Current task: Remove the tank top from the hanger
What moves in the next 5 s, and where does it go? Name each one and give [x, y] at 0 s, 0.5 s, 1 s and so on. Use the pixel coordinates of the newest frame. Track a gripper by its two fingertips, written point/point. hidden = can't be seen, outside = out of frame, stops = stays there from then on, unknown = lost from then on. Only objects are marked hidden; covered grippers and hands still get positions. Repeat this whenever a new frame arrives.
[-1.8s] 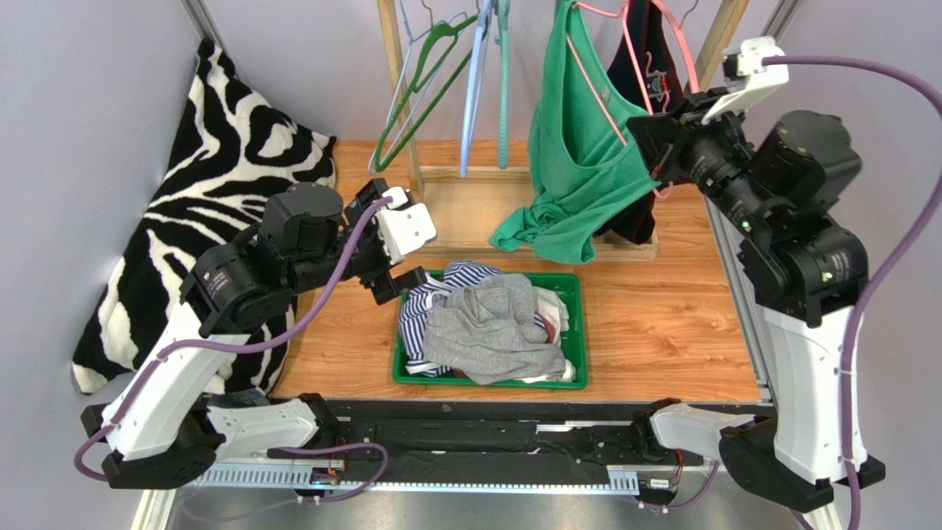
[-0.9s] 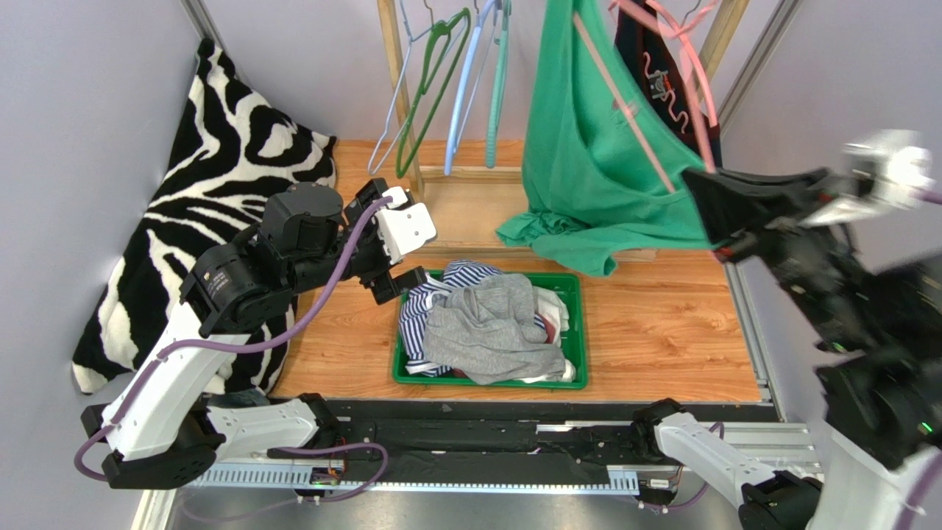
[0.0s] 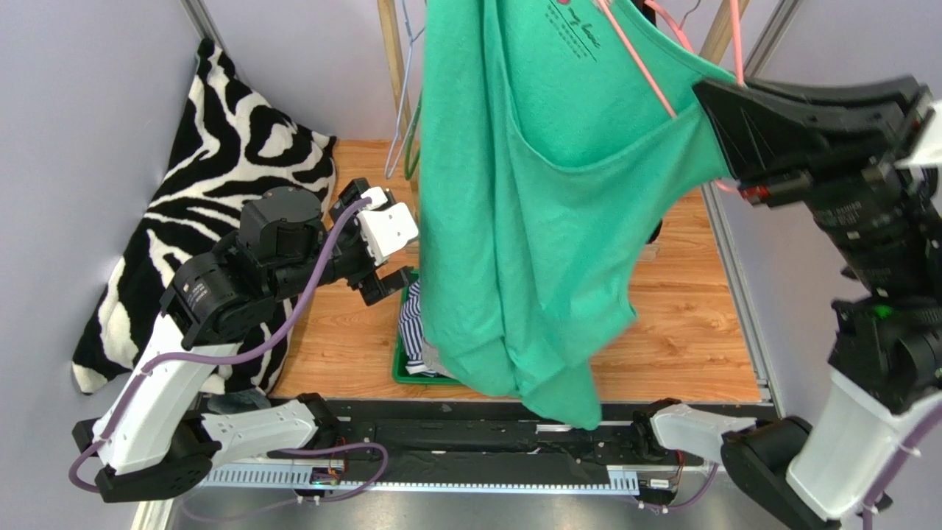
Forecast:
green tank top: [542, 184] [545, 147] [534, 183] [514, 226] [489, 302] [489, 324] [489, 322] [476, 317] [473, 307] stops
thin pink wire hanger: [677, 37] [689, 24] [613, 67] [567, 120] [492, 224] [471, 275] [468, 272] [457, 256] [448, 231] [447, 222] [447, 223]
robot's left gripper: [387, 214]/[413, 267] [383, 217]/[409, 270] [383, 217]/[409, 270] [370, 207]/[398, 261] [299, 193]/[338, 262] [405, 230]/[409, 291] [417, 256]/[416, 292] [415, 262]/[415, 262] [407, 229]/[407, 229] stops
robot's right gripper: [709, 75]/[710, 74] [746, 29]/[746, 29] [639, 123]/[639, 122] [645, 208]/[645, 207] [561, 257]/[561, 257] [541, 292]/[541, 292] [539, 286]/[539, 285] [534, 283]/[534, 282] [574, 248]/[603, 216] [554, 267]/[576, 252] [555, 247]/[555, 247]

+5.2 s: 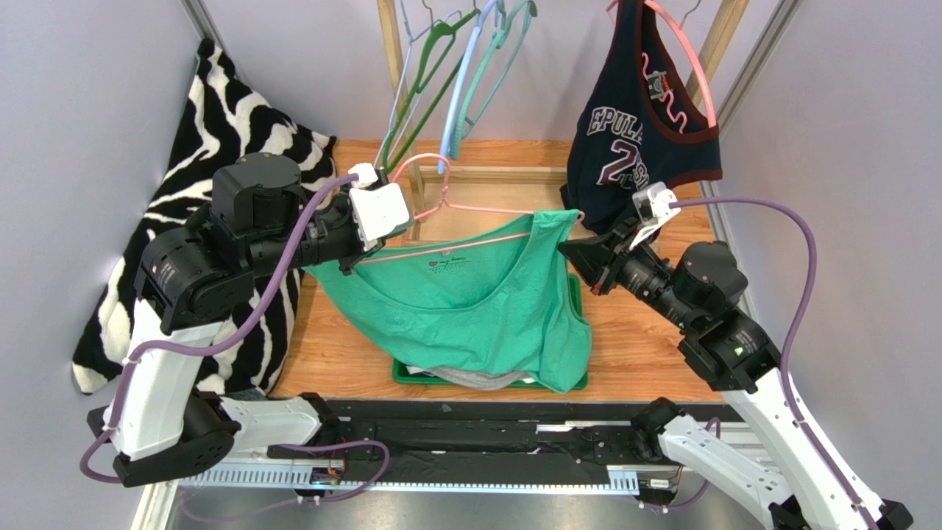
green tank top: [471, 302] [496, 289] [482, 302] [471, 312] [471, 314] [473, 314] [473, 308] [475, 302] [475, 296] [467, 286] [471, 288]
thin pink wire hanger: [447, 224] [445, 228] [456, 231] [468, 241] [479, 269] [483, 271] [510, 259] [537, 249] [556, 246] [570, 248] [648, 219]
robot's left gripper: [406, 228]/[406, 228] [402, 232]/[402, 232] [398, 239]/[398, 239] [432, 240]/[432, 240] [441, 265]/[441, 265] [447, 265]/[447, 265] [439, 212]/[445, 256] [367, 206]/[388, 256] [410, 239]/[415, 254] [390, 218]/[390, 218] [382, 184]/[382, 184]
robot's right gripper: [559, 245]/[559, 245] [634, 213]/[634, 213] [596, 240]/[599, 239] [600, 285]/[618, 254] [545, 271]/[551, 246] [522, 287]/[523, 275] [532, 277]/[532, 277] [567, 271]/[567, 271] [577, 269]/[577, 269] [594, 273]/[594, 273] [672, 283]/[672, 283]

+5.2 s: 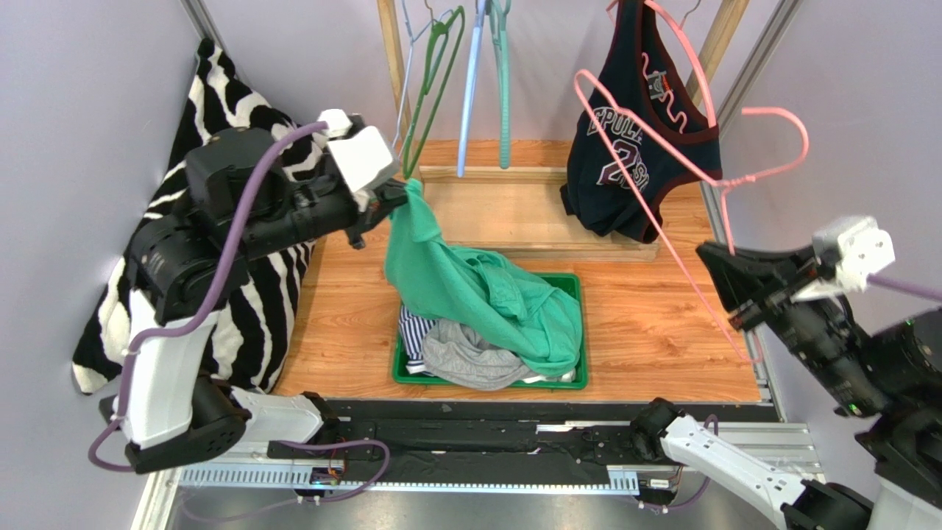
green tank top: [477, 293] [489, 306] [486, 322] [486, 325] [487, 326] [486, 320] stops
thin pink wire hanger: [692, 200] [594, 131] [588, 74] [568, 66] [559, 65] [557, 74] stops
robot's left gripper: [418, 193]/[418, 193] [485, 230]/[485, 230] [481, 290]/[481, 290] [478, 294]/[481, 308] [470, 287]/[481, 326] [476, 249]/[487, 295] [453, 220]/[464, 274] [435, 211]/[449, 265] [437, 214]/[451, 269] stops
robot's right gripper: [696, 243]/[696, 243] [594, 153]/[594, 153] [586, 92]/[586, 92] [574, 87]/[574, 87] [564, 89]/[564, 89] [552, 102]/[563, 100] [618, 81]/[650, 80] [755, 100]/[787, 121] [740, 84]/[757, 101] [701, 59]/[717, 72] [645, 81]/[674, 88]

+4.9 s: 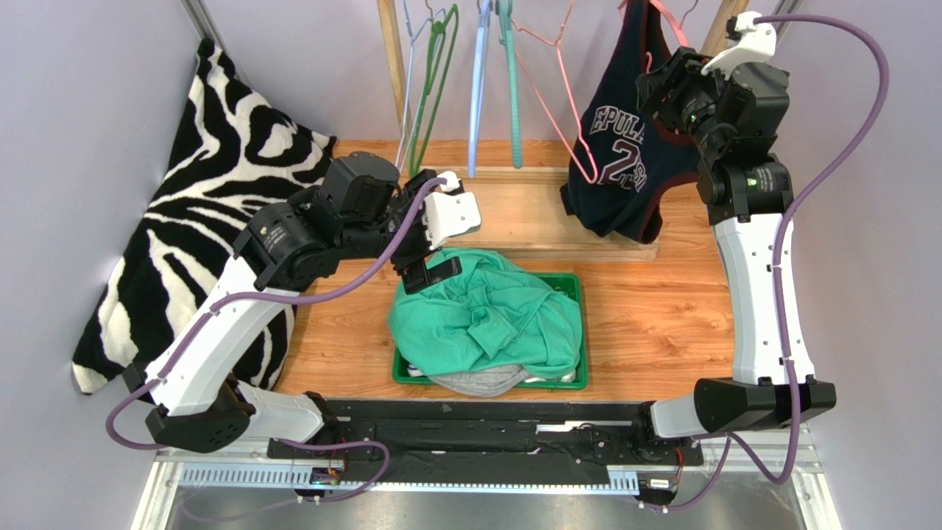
navy jersey tank top: [639, 135] [637, 135] [637, 135] [631, 135] [625, 135] [620, 137] [609, 139] [604, 140] [605, 140] stops
thick pink hanger with metal hook: [668, 59] [667, 62] [667, 62] [666, 58] [666, 54] [654, 54] [635, 56] [628, 58] [628, 60] [634, 50] [643, 51]
robot's right gripper: [644, 78]/[673, 85] [659, 60]/[694, 64] [679, 85]/[714, 94] [669, 95]/[683, 98] [650, 95]/[654, 95] [644, 94]/[648, 95] [628, 92]/[631, 92] [623, 97]/[640, 98] [634, 100]/[646, 100] [641, 91]/[644, 91] [652, 85]/[656, 85]

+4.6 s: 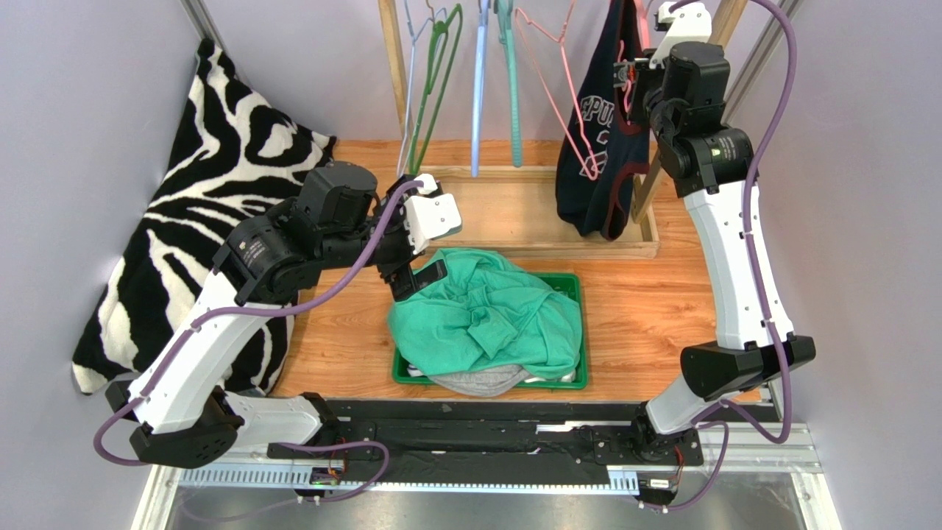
navy jersey tank top: [606, 134] [611, 134] [625, 159] [628, 173] [568, 184] [518, 159] [492, 236] [484, 287] [483, 301] stops
thick pink hanger with metal hook: [636, 47] [646, 53] [666, 96] [701, 94] [670, 85] [596, 64] [500, 149] [476, 241] [473, 272] [465, 272] [457, 279]
robot's left gripper: [425, 223]/[443, 276] [425, 223]/[443, 276] [423, 224]/[440, 277] [422, 227]/[440, 280] [418, 229]/[436, 281] [388, 225]/[412, 277] [358, 234]/[383, 288] [337, 237]/[359, 304] [395, 221]/[403, 287] [415, 229]/[417, 292] [424, 242]/[422, 295]
robot's right gripper: [643, 88]/[646, 88] [652, 99]/[656, 98] [665, 145]/[669, 145] [767, 195]/[772, 193] [692, 154]/[696, 150] [639, 104]/[642, 100] [586, 203]/[588, 199] [516, 271]/[517, 268] [540, 285]/[541, 281] [533, 285]/[534, 280] [519, 290]/[519, 286]

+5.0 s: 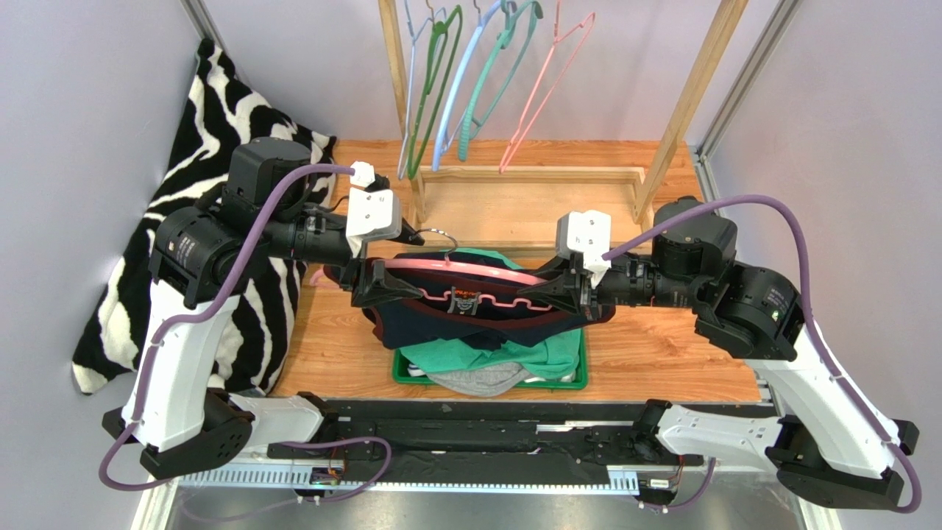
navy jersey tank top: [477, 302] [474, 300] [474, 301] [465, 283] [465, 282] [465, 281] [476, 282] [467, 292] [458, 298] stops
thick pink hanger with metal hook: [456, 280] [465, 279] [461, 272] [448, 241] [441, 243] [436, 241] [436, 240] [446, 236] [456, 241] [456, 252] [457, 257]
robot's left gripper: [424, 244]/[423, 294] [424, 266]/[424, 276] [418, 264]/[418, 272] [410, 236]/[412, 244] [402, 242]/[404, 249] [396, 240]/[398, 248] [391, 241]/[393, 249] [408, 226]/[409, 235] [420, 236]/[421, 243] [414, 248]/[415, 256] [416, 254]/[417, 261]
robot's right gripper: [519, 290]/[519, 286] [533, 293]/[533, 288] [523, 278]/[545, 227] [592, 270]/[635, 231] [556, 269]/[579, 256] [580, 249]/[580, 249] [604, 231]/[604, 231] [560, 275]/[587, 259] [594, 269]/[631, 226] [514, 253]/[537, 202] [495, 265]/[500, 214]

